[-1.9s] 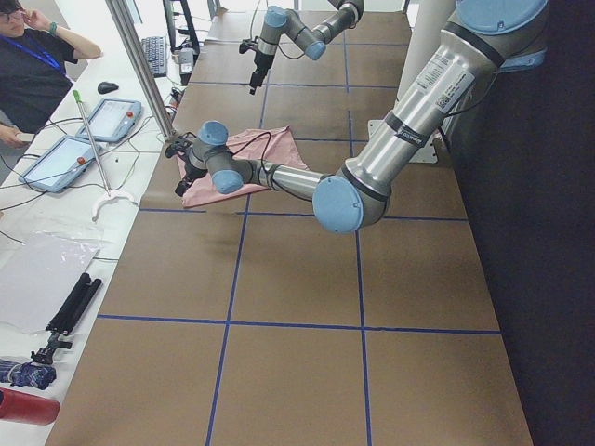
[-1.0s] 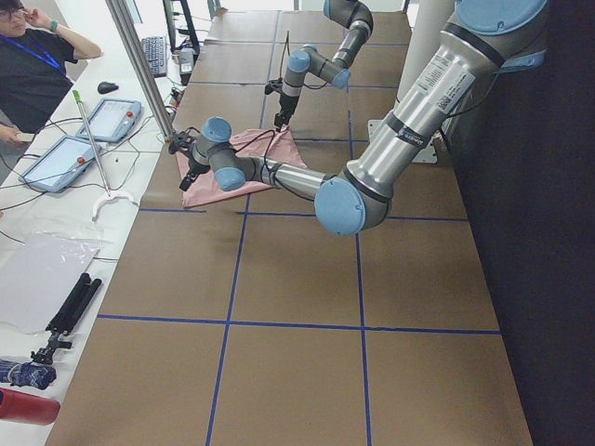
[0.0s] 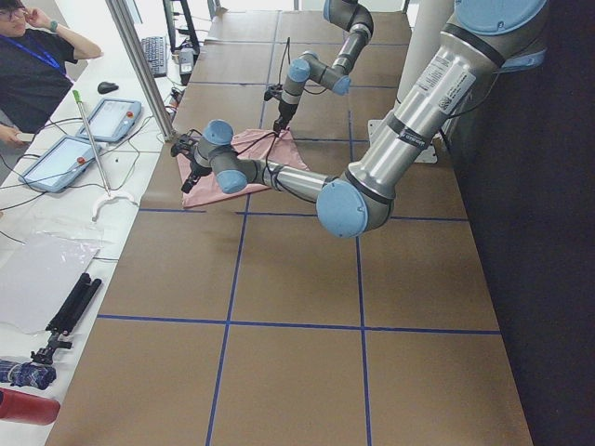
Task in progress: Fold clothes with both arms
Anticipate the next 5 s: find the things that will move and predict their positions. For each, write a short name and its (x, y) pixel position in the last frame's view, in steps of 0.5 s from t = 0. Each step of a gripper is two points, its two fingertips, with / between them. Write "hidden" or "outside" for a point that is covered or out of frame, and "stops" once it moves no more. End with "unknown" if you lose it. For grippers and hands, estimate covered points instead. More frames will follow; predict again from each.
pink cloth garment: (239, 164) (239, 164) (239, 164) (245, 162) (266, 153) (285, 144) (288, 144) stops
robot's left gripper: (187, 192)/(200, 175) (187, 193)/(200, 176) (187, 193)/(200, 177) (187, 194)/(201, 177) (188, 195)/(201, 178) (188, 195)/(201, 178) (189, 192)/(202, 176) (217, 175)/(227, 156) (293, 157)/(295, 136) (335, 162)/(333, 144) (344, 170)/(342, 156)
robot's right gripper: (277, 137)/(284, 131) (278, 138)/(284, 132) (280, 137)/(281, 136) (280, 131)/(280, 130) (304, 115)/(304, 115) (331, 121)/(332, 120) (336, 121)/(337, 118) (325, 105)/(329, 96) (322, 101)/(326, 93) stops

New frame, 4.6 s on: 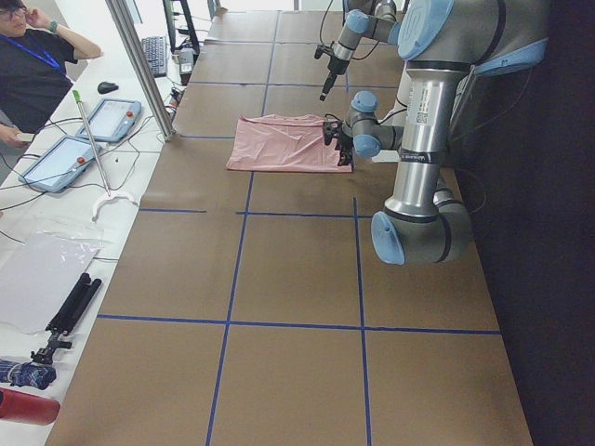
robot's left gripper: (339, 165)/(337, 150) (346, 171)/(344, 157) (349, 172)/(347, 161) (349, 174)/(348, 163) (349, 169)/(348, 165) (348, 165)/(348, 165) stops
robot's right gripper: (322, 101)/(325, 93) (322, 101)/(326, 94) (322, 101)/(326, 94) (322, 101)/(326, 94) (322, 102)/(326, 94) (323, 109)/(329, 102) (329, 120)/(336, 114) (333, 125)/(340, 119) (337, 127)/(344, 121) stops

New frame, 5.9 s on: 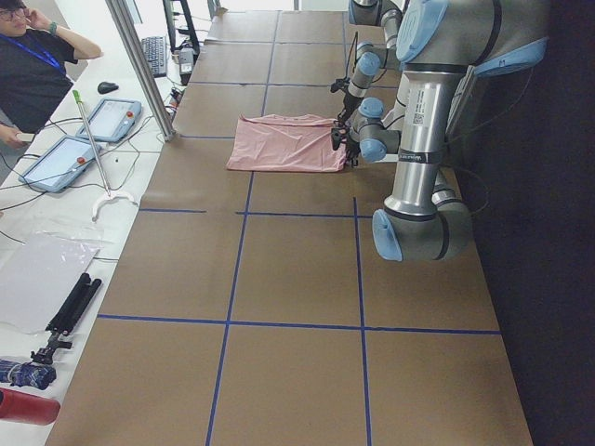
pink cloth garment: (290, 144) (295, 139) (300, 135) (304, 134) (306, 137) (306, 140) (301, 142) (294, 140) stops
robot's left gripper: (346, 165)/(346, 165) (345, 160)/(345, 159) (348, 136)/(348, 135) (357, 109)/(357, 109) (333, 117)/(333, 117) (294, 131)/(294, 131) (276, 142)/(276, 142) (261, 153)/(263, 145) (244, 153)/(251, 137) (216, 163)/(232, 148) (177, 223)/(204, 207)
robot's right gripper: (340, 128)/(341, 127) (338, 126)/(338, 126) (340, 102)/(340, 102) (347, 81)/(348, 81) (338, 92)/(338, 92) (312, 105)/(313, 104) (294, 111)/(294, 111) (270, 112)/(275, 107) (252, 89)/(260, 79) (248, 44)/(252, 33) (260, 4)/outside

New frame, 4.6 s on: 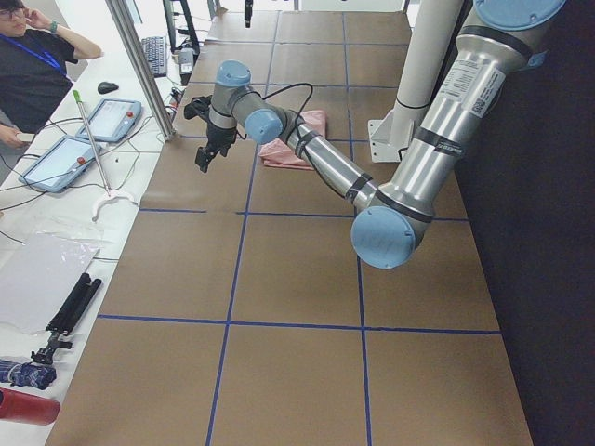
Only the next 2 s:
robot's left gripper: (204, 172)/(223, 157) (181, 246)/(208, 228) (229, 314)/(248, 285) (247, 322)/(260, 289) (244, 316)/(257, 283)
robot's right gripper: (249, 30)/(251, 19) (268, 3)/outside (290, 7)/outside stops

